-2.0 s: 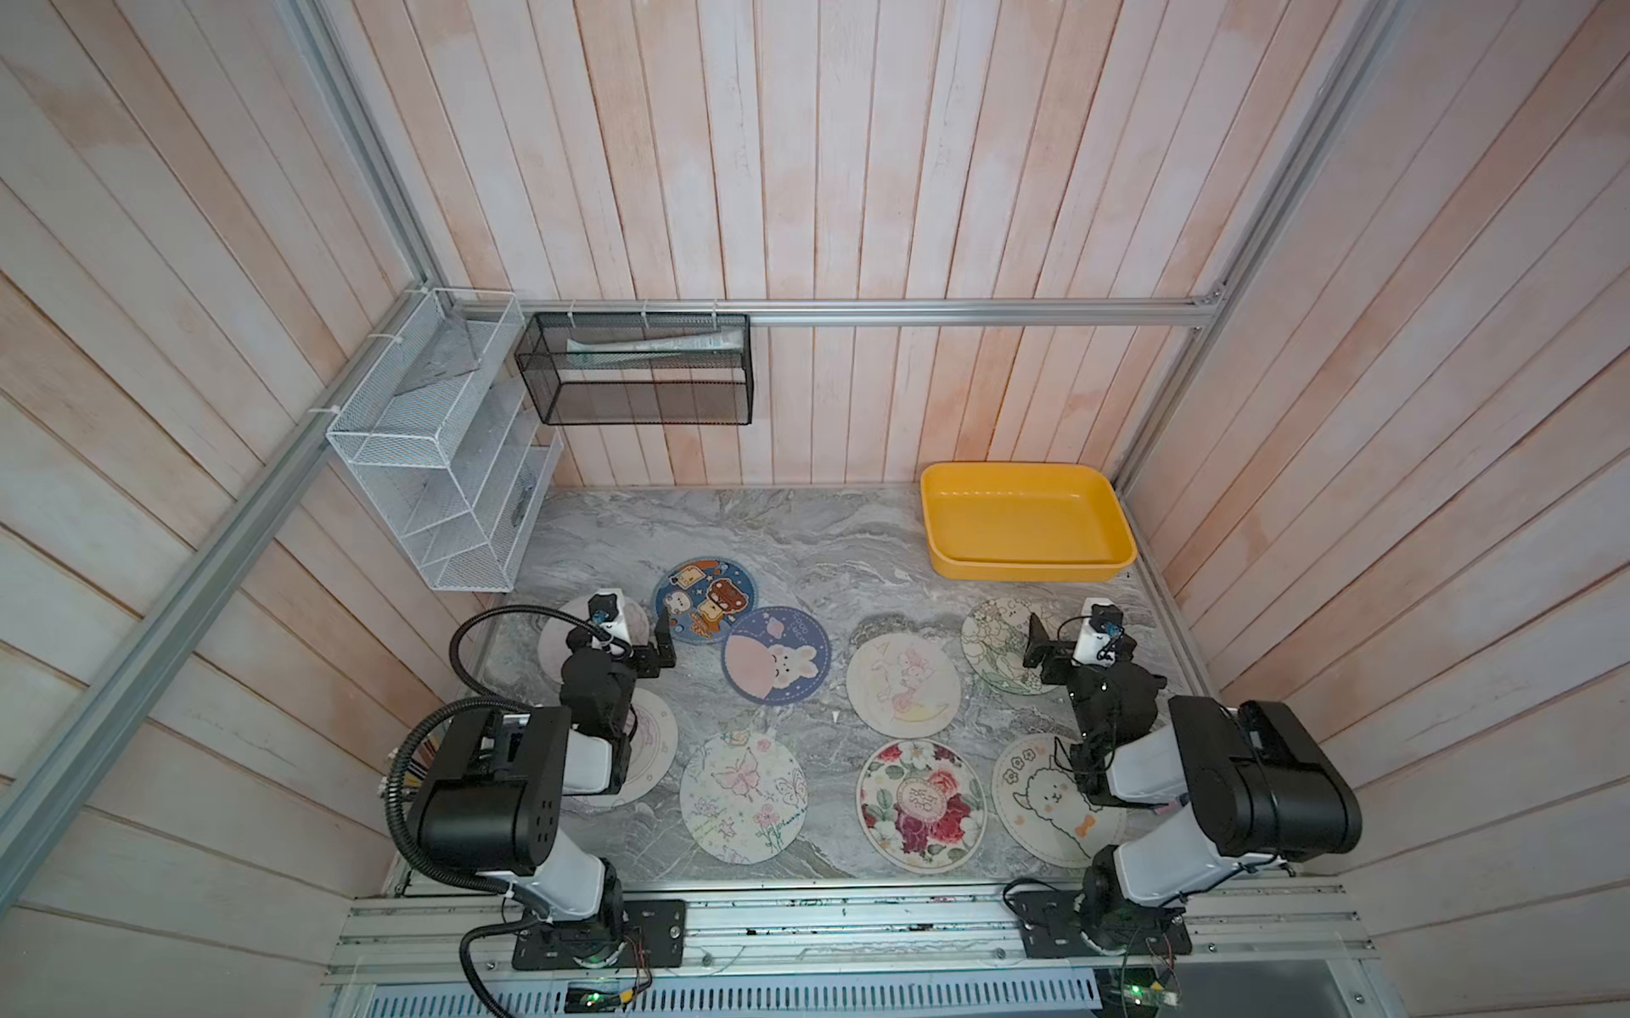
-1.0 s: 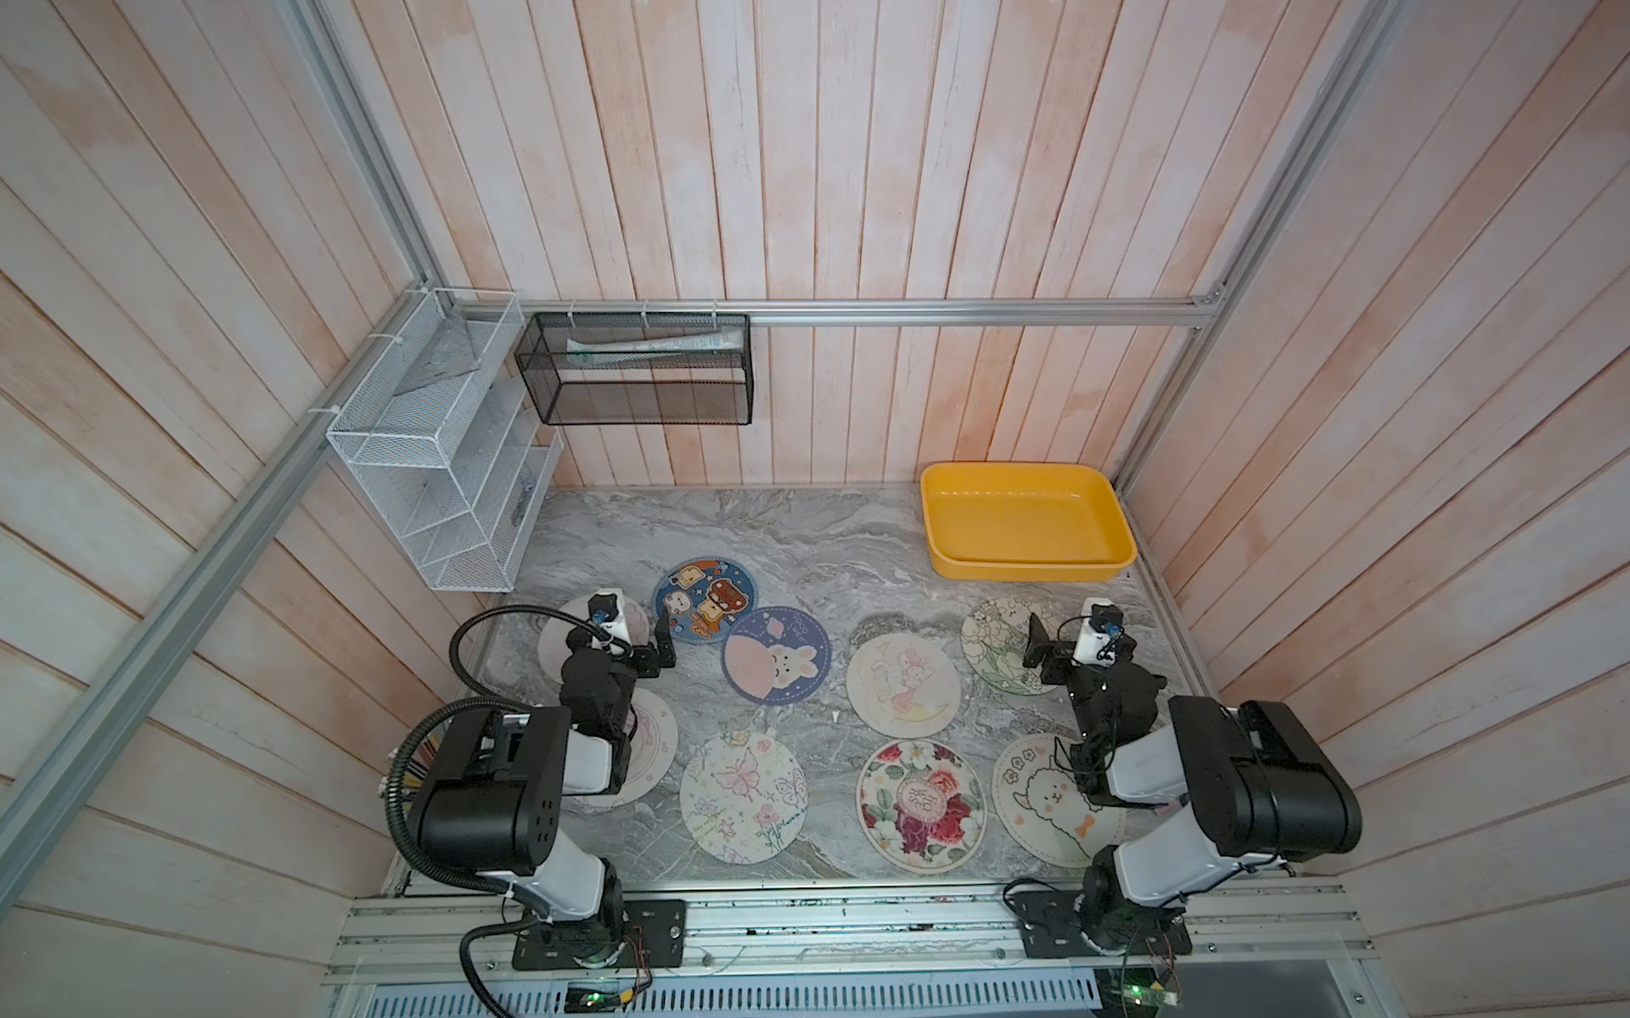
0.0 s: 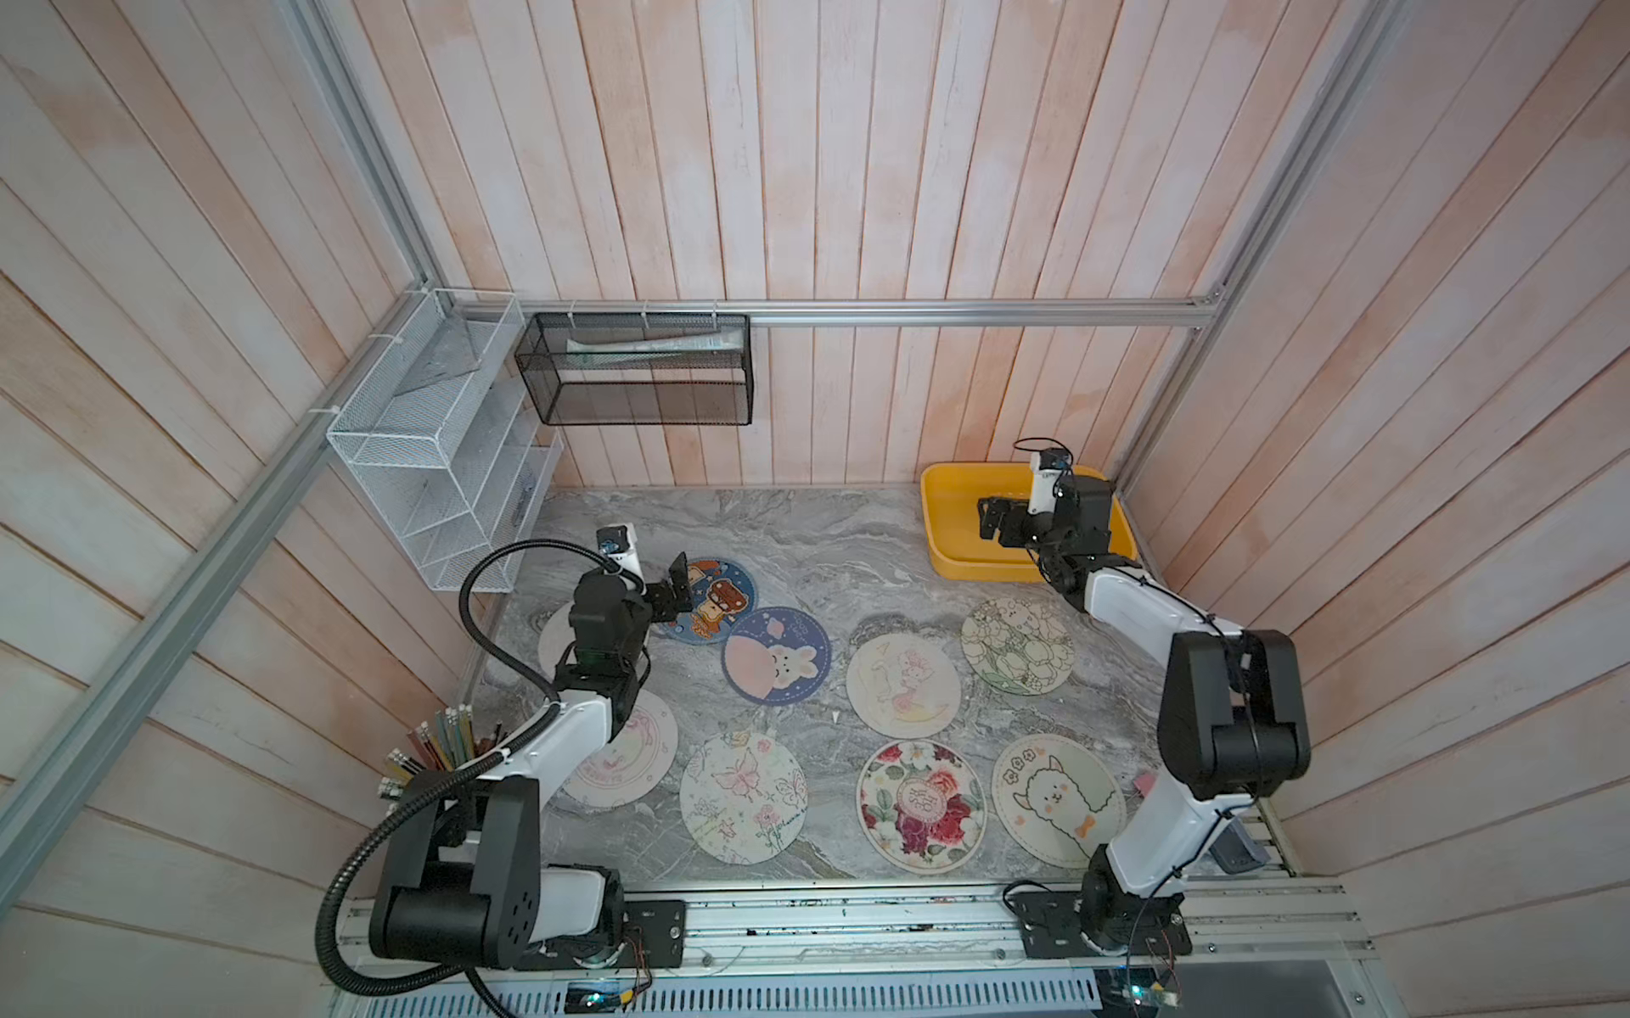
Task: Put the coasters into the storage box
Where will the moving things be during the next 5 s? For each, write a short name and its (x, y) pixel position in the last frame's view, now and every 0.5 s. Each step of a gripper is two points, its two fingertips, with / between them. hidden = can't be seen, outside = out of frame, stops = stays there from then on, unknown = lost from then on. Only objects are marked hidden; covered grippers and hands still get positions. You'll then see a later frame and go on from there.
yellow storage box: (1026, 519) (1026, 519) (1014, 522) (968, 526) (965, 527) (965, 527) (963, 527) (935, 529) (900, 534) (879, 537) (874, 537)
robot's left gripper: (620, 560)/(682, 556) (643, 581)/(699, 573) (647, 587)/(702, 578) (653, 588)/(707, 580) (657, 589)/(711, 581) (658, 588)/(712, 580) (658, 588)/(712, 580) (658, 588)/(712, 580) (658, 588)/(712, 581) (658, 590)/(713, 582) (668, 598)/(722, 591)
robot's right gripper: (980, 502)/(1033, 506) (920, 524)/(965, 526) (868, 534)/(910, 532) (829, 540)/(869, 535) (1037, 514)/(1083, 524) (1054, 539)/(1075, 544) (1051, 541)/(1057, 542) (1035, 539)/(1039, 539) (983, 540)/(987, 540) (969, 542)/(973, 542) (957, 545)/(976, 546)

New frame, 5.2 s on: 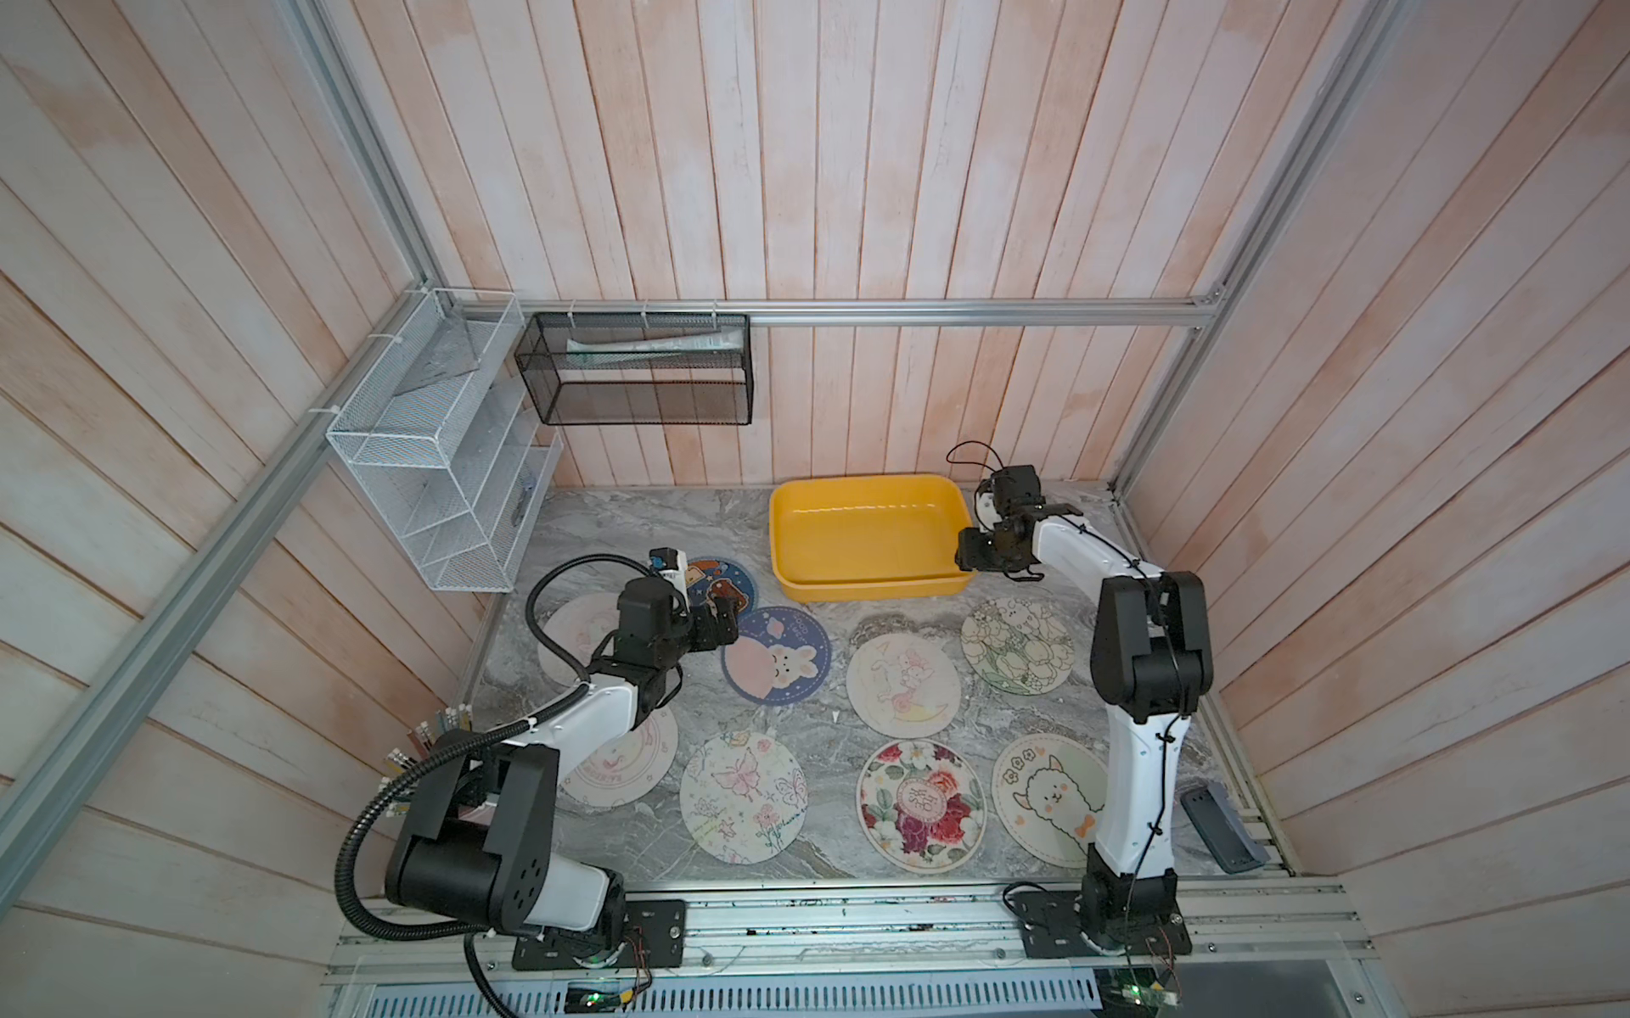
pale pink patterned coaster: (904, 685) (904, 685) (904, 685) (904, 685) (904, 685) (904, 685) (909, 668) (914, 650) (898, 598) (863, 517) (834, 516)
robot's left gripper: (683, 607)/(737, 601) (800, 629)/(850, 626) (839, 666)/(873, 661) (842, 674)/(871, 670) (848, 677)/(875, 673) (850, 678)/(877, 674) (851, 678)/(877, 674) (839, 682)/(875, 674) (805, 666)/(847, 653) (790, 668)/(834, 653) (780, 670)/(825, 654)
robot's right gripper: (955, 558)/(983, 559) (959, 631)/(992, 635) (946, 680)/(976, 689) (942, 680)/(972, 690) (937, 677)/(965, 686) (937, 676)/(960, 684) (944, 683)/(950, 685) (946, 668)/(948, 668) (928, 580)/(930, 581) (868, 503)/(869, 503) (849, 503)/(850, 503)

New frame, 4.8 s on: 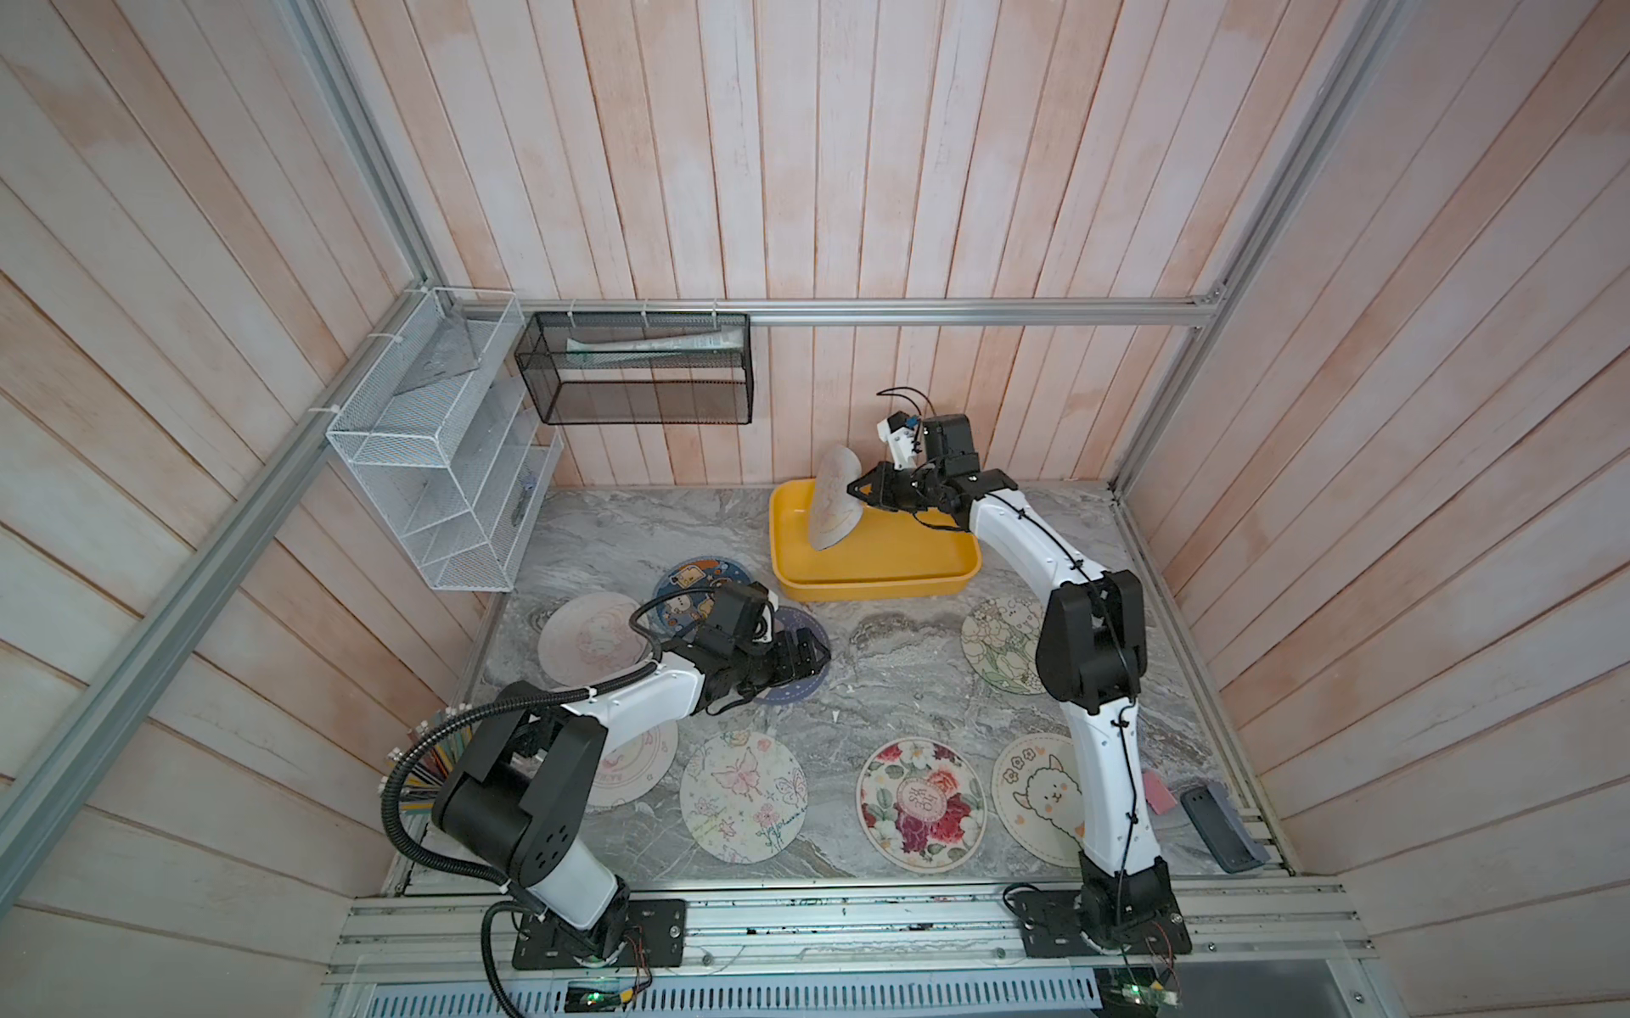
pale pink patterned coaster: (835, 496) (842, 533) (868, 545) stops
blue bunny coaster: (777, 654) (777, 654) (777, 654) (777, 654) (777, 654) (784, 654) (820, 661) stops
robot's left gripper: (783, 672)/(828, 656) (777, 667)/(823, 650) (770, 665)/(818, 648) (717, 657)/(765, 636) (698, 652)/(741, 638) (728, 645)/(768, 638) (766, 659)/(805, 656) (768, 659)/(803, 655) stops
robot's right gripper: (846, 489)/(848, 489) (882, 527)/(883, 527) (896, 524)/(919, 532) (887, 532)/(915, 540) (854, 628)/(883, 633) (852, 625)/(881, 630) (863, 646)/(891, 649) (863, 663)/(890, 664) (860, 657)/(882, 659) stops

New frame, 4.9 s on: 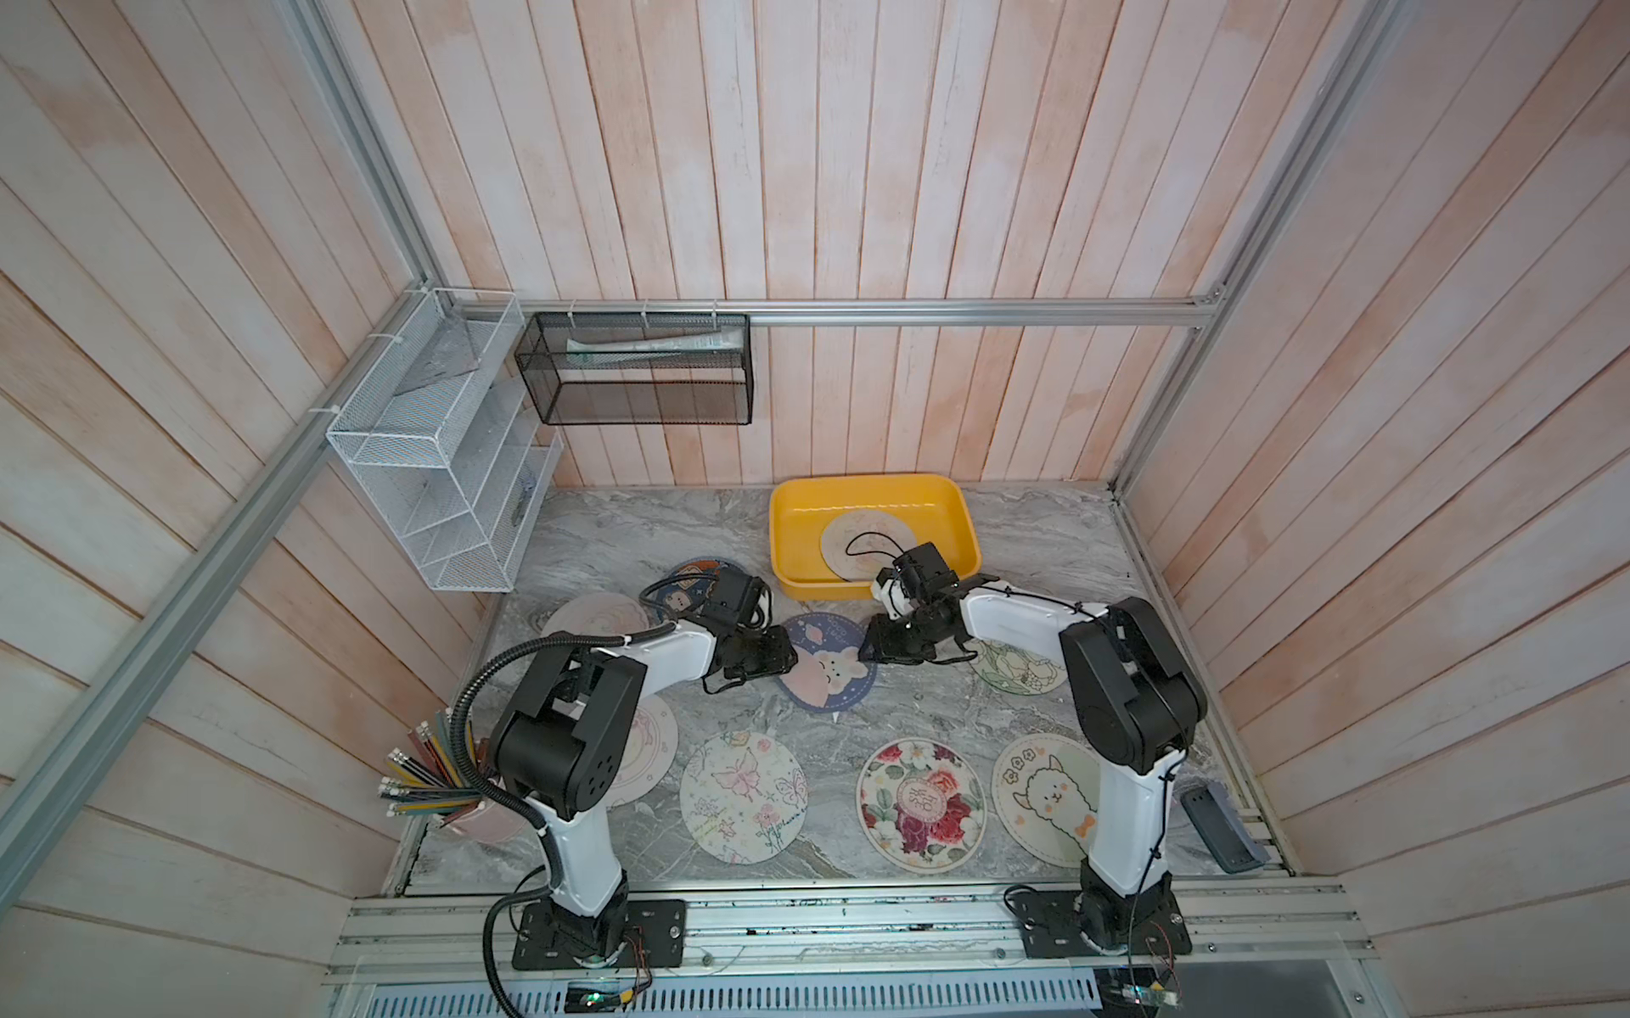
blue bunny coaster: (823, 662) (823, 664) (831, 626) (846, 580) (872, 521) (869, 530) (853, 545) stops
robot's left gripper: (777, 664)/(797, 660) (790, 669)/(791, 669) (794, 638)/(796, 638) (825, 535)/(827, 535) (866, 490)/(867, 490) (849, 523)/(851, 522) (808, 537)/(848, 530) (819, 528)/(865, 521) (801, 596)/(847, 586) (798, 609)/(843, 598) (804, 610)/(849, 601)
robot's right gripper: (859, 657)/(876, 658) (857, 658)/(874, 659) (870, 666)/(896, 672) (880, 673)/(907, 681) (891, 665)/(919, 673) (894, 668)/(922, 677) (896, 671)/(924, 680) (963, 639)/(1001, 655) (1032, 617)/(1078, 635) (1034, 610)/(1075, 630) (1013, 620)/(1052, 637)

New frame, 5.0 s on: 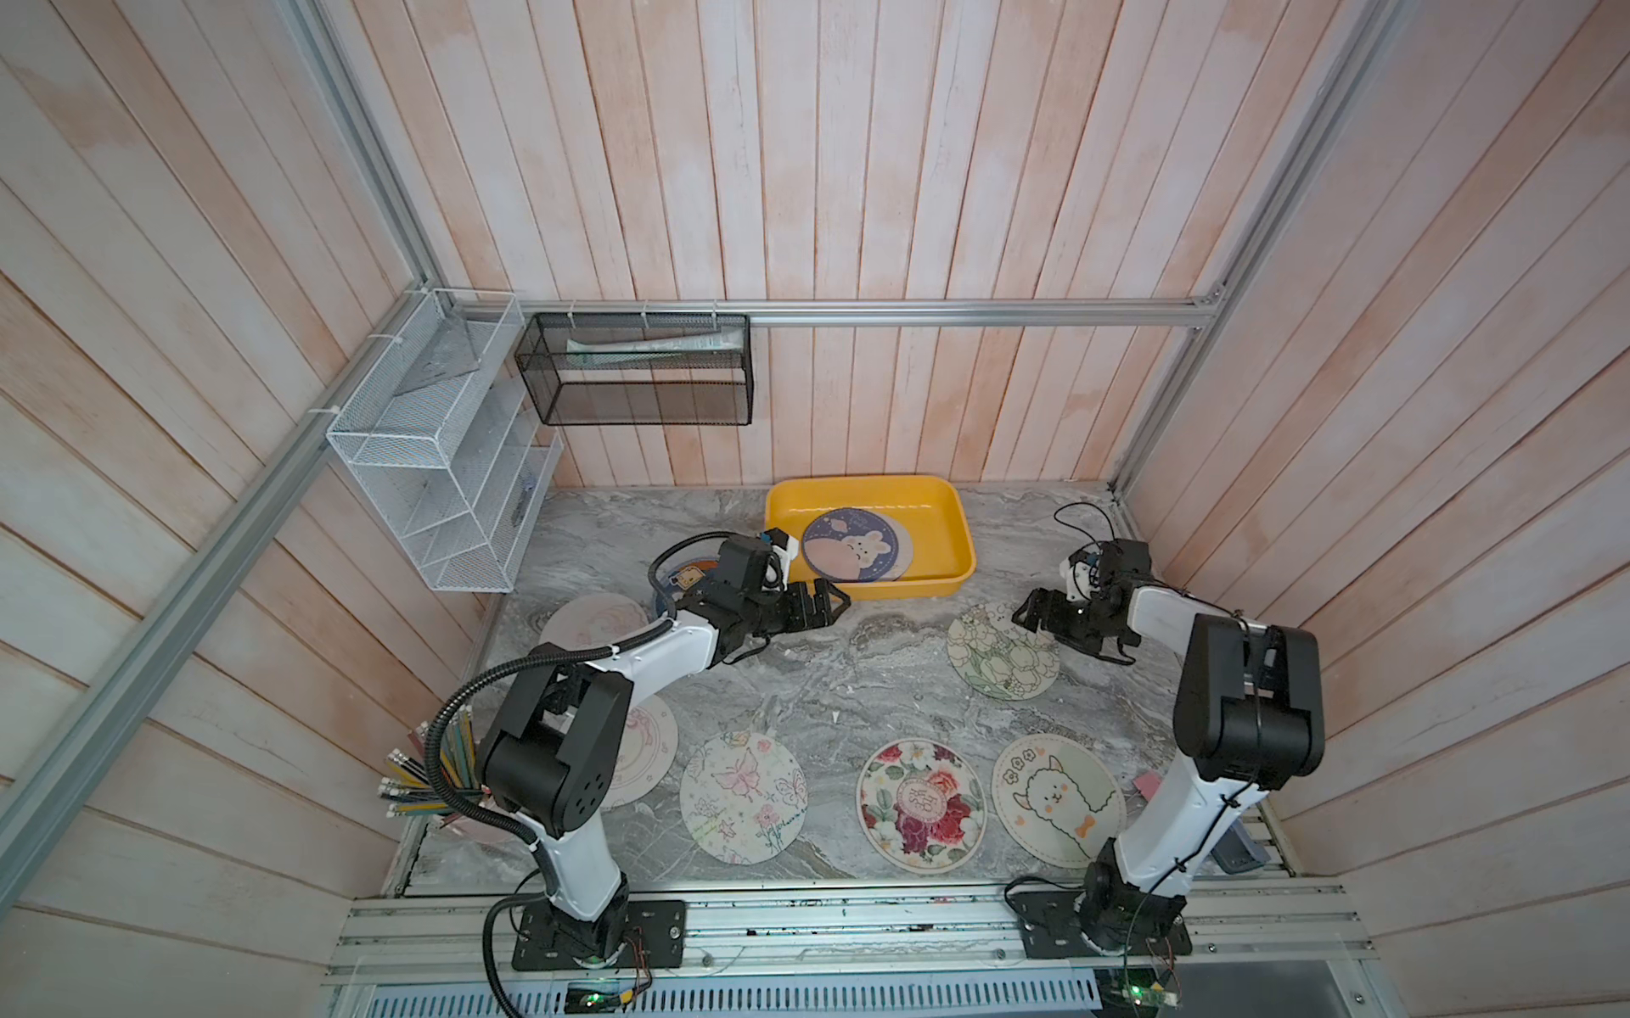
green floral coaster: (1003, 652) (929, 673) (898, 682) (898, 682) (898, 682) (895, 681) (891, 680) (889, 666) (889, 601) (889, 535) (872, 520)
robot's left gripper: (804, 610)/(849, 601) (814, 616)/(859, 608) (827, 646)/(874, 642) (837, 682)/(868, 681) (838, 680)/(867, 680) (838, 680)/(867, 680) (846, 681)/(863, 681) (857, 682)/(859, 682) (893, 601)/(894, 601) (899, 509)/(901, 509) (864, 513)/(865, 513)
robot's right gripper: (1013, 620)/(1052, 637) (937, 641)/(974, 649) (923, 659)/(960, 667) (935, 693)/(963, 700) (927, 688)/(952, 694) stops

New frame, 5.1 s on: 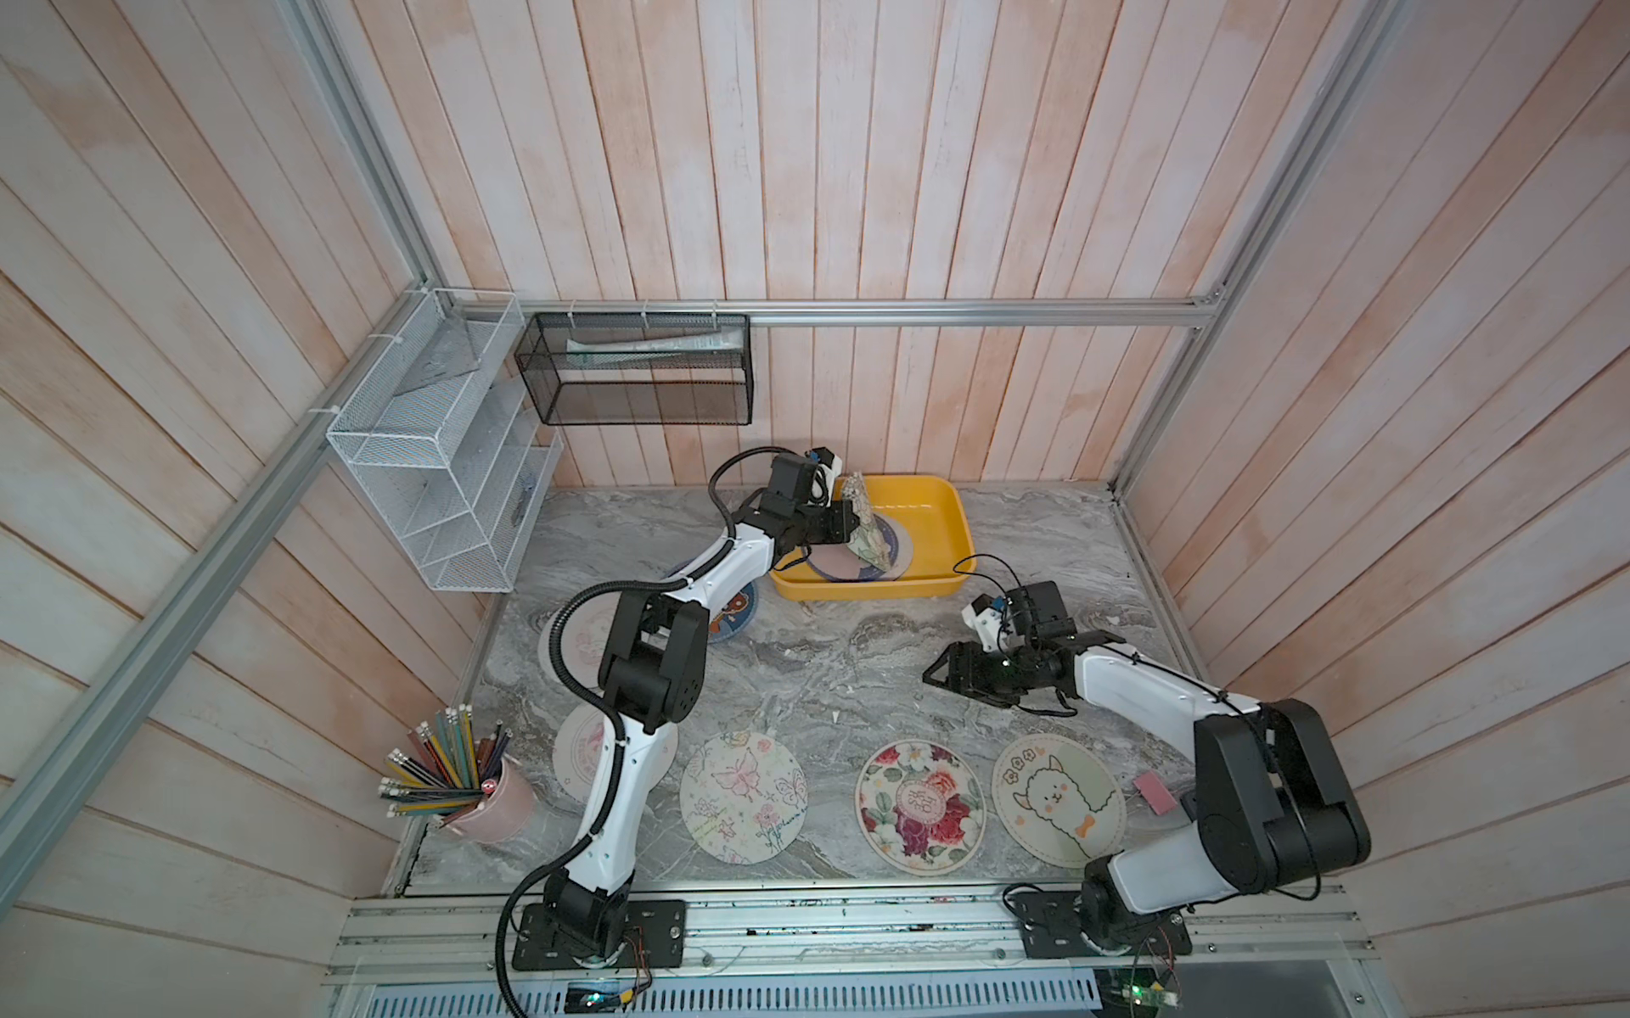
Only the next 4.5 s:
red rose coaster: (919, 804) (919, 804) (919, 804) (919, 804) (918, 804) (909, 801) (890, 792) (878, 786) stops
robot's left gripper: (857, 519)/(858, 519) (822, 530)/(839, 530) (812, 529)/(838, 528) (836, 565)/(885, 569) (840, 634)/(891, 641) (832, 642)/(883, 650) (822, 725)/(858, 735) (814, 749)/(844, 761) (819, 758)/(845, 768) (827, 762)/(850, 771)
robot's right gripper: (925, 677)/(956, 688) (926, 678)/(957, 690) (926, 678)/(957, 690) (939, 722)/(977, 741) (947, 795)/(996, 827) (919, 784)/(964, 815) (907, 772)/(950, 794) (908, 792)/(949, 810) stops

